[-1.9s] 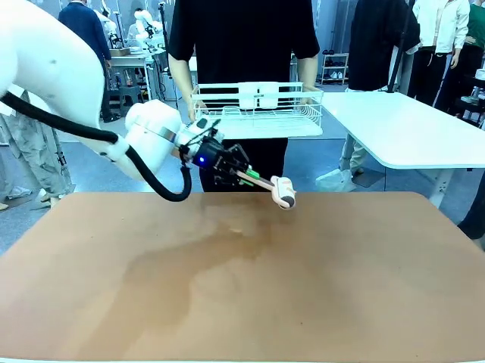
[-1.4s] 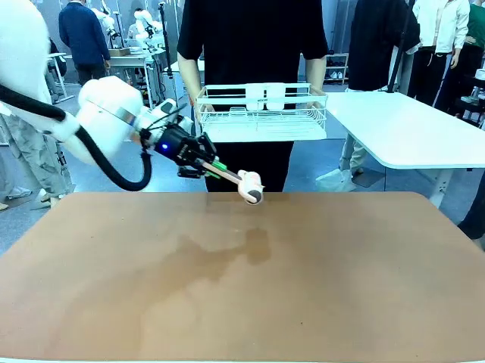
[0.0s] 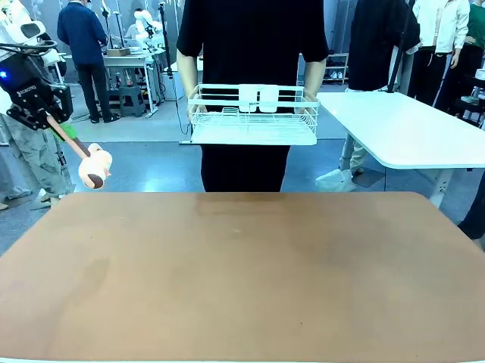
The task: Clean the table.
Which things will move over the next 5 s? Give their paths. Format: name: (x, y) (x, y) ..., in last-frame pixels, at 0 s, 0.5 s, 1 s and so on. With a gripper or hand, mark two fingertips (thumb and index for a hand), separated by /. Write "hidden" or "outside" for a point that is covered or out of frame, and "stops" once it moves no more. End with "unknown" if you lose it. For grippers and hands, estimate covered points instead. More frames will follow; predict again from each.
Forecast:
white wire dish rack: (253, 116) (248, 116) (238, 121) (220, 132) (222, 153) (230, 176) (237, 211) stops
human hand on the left: (205, 111)/(196, 126) (201, 113)/(192, 126) (190, 115)/(184, 130) (168, 122)/(163, 138) (166, 135)/(161, 151) (170, 150)/(164, 166) (167, 179)/(161, 197) (168, 181)/(161, 198) (174, 172)/(165, 185) (180, 163)/(168, 173) (178, 158)/(167, 164)
human hand on the right: (299, 110)/(307, 123) (293, 112)/(301, 125) (285, 115)/(292, 128) (267, 121)/(273, 135) (277, 134)/(283, 150) (293, 150)/(300, 166) (313, 179)/(321, 197) (315, 181)/(322, 198) (329, 171)/(337, 186) (343, 162)/(352, 174) (329, 166)/(333, 175)

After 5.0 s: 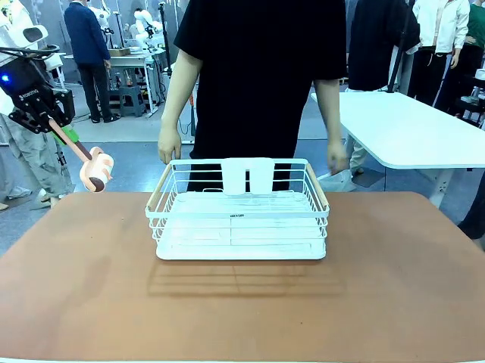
pink lint roller: (87, 160) (87, 160) (87, 160) (87, 161) (85, 163) (87, 167) (92, 179) (96, 190) (98, 204) (98, 214) (97, 215)
human hand on the left: (178, 158)/(167, 164) (187, 163)/(181, 173) (189, 167)/(186, 178) (184, 166)/(180, 177) (177, 164)/(171, 174) (180, 161)/(173, 172) (187, 164)/(182, 175) (194, 167)/(191, 178) (193, 168)/(191, 179) (191, 168)/(189, 179) (188, 168)/(186, 179)
human hand on the right: (329, 166)/(333, 175) (312, 169)/(316, 179) (288, 170)/(291, 181) (271, 168)/(271, 179) (259, 164)/(260, 176) (264, 164)/(266, 177) (270, 167)/(272, 179) (277, 169)/(278, 181) (274, 169)/(275, 181) (272, 169)/(274, 181) (270, 169)/(272, 181)
robot's left gripper: (75, 141)/(67, 143) (75, 141)/(67, 143) (75, 141)/(67, 143) (75, 135)/(66, 139) (71, 148)/(63, 152) (77, 151)/(72, 157) (82, 170)/(78, 176) (86, 178)/(82, 185) (88, 192)/(85, 199) (89, 202)/(86, 208) (89, 198)/(81, 215)

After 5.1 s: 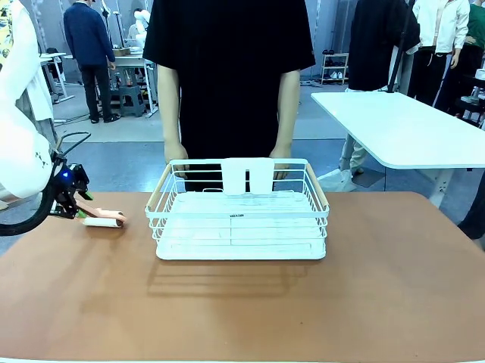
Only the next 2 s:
pink lint roller: (97, 216) (97, 222) (96, 228) stops
robot's left gripper: (90, 196)/(79, 218) (83, 194)/(67, 222) (68, 175)/(44, 202) (69, 164)/(43, 191) (69, 167)/(44, 193)

